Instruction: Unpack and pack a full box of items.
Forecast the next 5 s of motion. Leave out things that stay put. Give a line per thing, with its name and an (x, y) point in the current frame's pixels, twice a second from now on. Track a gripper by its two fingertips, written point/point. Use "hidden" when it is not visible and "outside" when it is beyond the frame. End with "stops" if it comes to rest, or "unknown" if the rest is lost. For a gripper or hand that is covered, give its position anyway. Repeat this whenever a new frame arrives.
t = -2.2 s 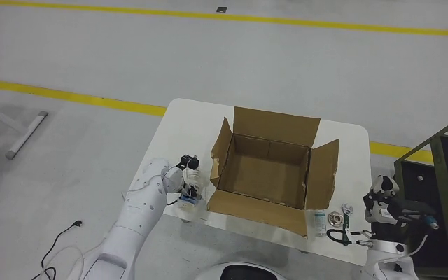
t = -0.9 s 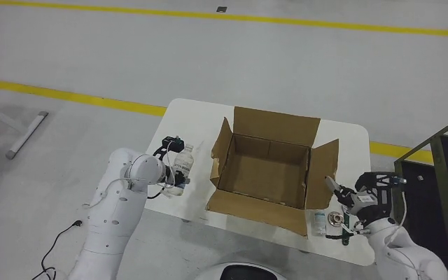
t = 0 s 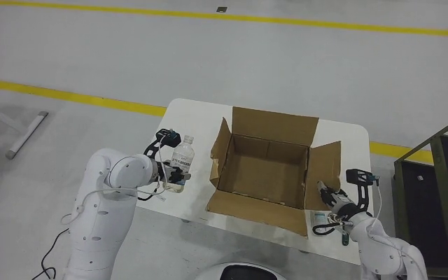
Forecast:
open cardboard box: (270, 172) (254, 179) (250, 182) (250, 182) (249, 183) (249, 183) (250, 182) (251, 181) stops
clear bottle with blue and white label: (181, 164) (194, 153) (210, 154) (218, 161) (224, 166) (224, 173) (222, 180) (221, 185) stops
robot's left gripper: (172, 169)/(190, 177) (177, 150)/(196, 159) (207, 164)/(224, 173) (210, 166)/(227, 175) (219, 174)/(236, 180) (212, 181)/(229, 183) (203, 177)/(235, 180) (205, 159)/(237, 173) (202, 153)/(234, 172) stops
robot's right gripper: (315, 182)/(322, 184) (300, 193)/(300, 193) (302, 193)/(303, 194) (300, 194)/(301, 194) (297, 196)/(298, 196) (296, 195)/(297, 195) (297, 194)/(297, 194) (297, 190)/(306, 194) (329, 193)/(368, 205) (328, 213)/(353, 213) (328, 218)/(328, 218)

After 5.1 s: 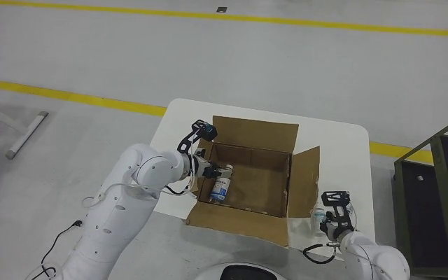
small white spray bottle: (319, 219) (319, 219) (319, 219) (319, 219) (324, 212) (335, 192) (329, 182) (302, 181) (288, 174) (266, 178) (244, 181)
robot's left gripper: (201, 155)/(232, 175) (201, 155)/(232, 175) (201, 155)/(232, 175) (201, 155)/(232, 175) (201, 155)/(232, 175) (201, 155)/(232, 175) (177, 134)/(214, 152) (172, 134)/(210, 149) (172, 134)/(210, 149) (163, 136)/(202, 148) (162, 136)/(201, 148)
robot's right gripper: (324, 218)/(325, 218) (314, 218)/(346, 218) (305, 220)/(342, 219) (308, 221)/(330, 220) (312, 222)/(324, 221) (325, 194)/(336, 196) (316, 184)/(325, 184) (293, 186)/(303, 184) (269, 169)/(279, 169) (242, 171)/(252, 174) (235, 183)/(245, 186)

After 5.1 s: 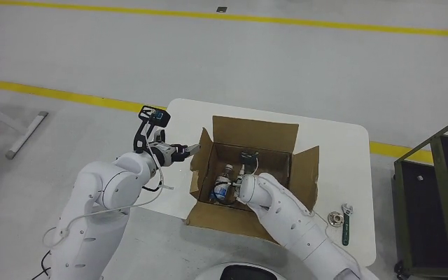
robot's right gripper: (233, 184)/(246, 187) (213, 175)/(246, 181) (285, 147)/(306, 147) (362, 187)/(363, 187) (355, 225)/(355, 225) (351, 220)/(352, 220) (345, 216)/(346, 216) (336, 218)/(352, 215) (334, 219)/(349, 217) (331, 221)/(347, 219) (331, 222)/(346, 220)

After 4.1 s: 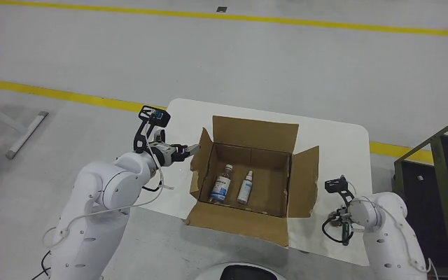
round metal flange: (335, 219) (335, 219) (335, 219) (335, 218) (339, 203) (333, 180) (302, 180) (271, 179) (264, 181) hidden hidden
robot's left gripper: (162, 136)/(201, 148) (162, 136)/(201, 148) (162, 136)/(201, 148) (162, 136)/(201, 148) (162, 136)/(201, 148) (162, 136)/(201, 148) (151, 137)/(191, 144) (140, 140)/(181, 144) stops
robot's right gripper: (332, 219)/(348, 216) (331, 222)/(347, 219) (331, 222)/(345, 220) (333, 221)/(340, 220) (334, 212)/(342, 212) (336, 181)/(343, 180) (286, 187)/(292, 184) (264, 179)/(272, 178) (259, 182)/(266, 181) (261, 184)/(267, 183) (250, 188)/(256, 186)

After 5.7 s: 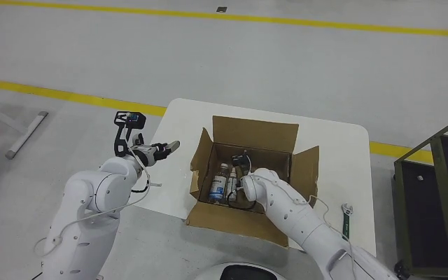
robot's right gripper: (235, 187)/(256, 181) (240, 168)/(258, 164) (346, 155)/(346, 155) (365, 205)/(366, 205) (350, 218)/(358, 220) (342, 219)/(362, 221) (342, 224)/(364, 227) (339, 226)/(358, 229) (337, 226)/(356, 228) stops

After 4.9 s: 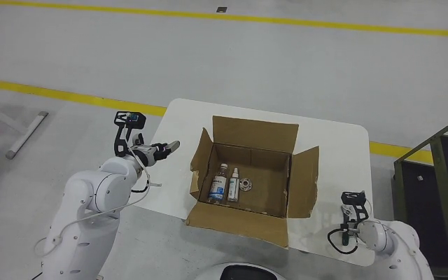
green-handled adjustable wrench: (346, 224) (345, 219) (343, 213) (347, 185) (322, 171) (278, 168) (258, 176) (255, 183) stops
robot's right gripper: (339, 227)/(354, 229) (341, 225)/(348, 226) (341, 215)/(343, 215) (348, 182)/(350, 182) (319, 174)/(321, 174) (265, 166)/(267, 166) (253, 181)/(255, 181) (251, 183)/(260, 184) (243, 167)/(257, 167) (311, 151)/(311, 151) (356, 183)/(356, 183)

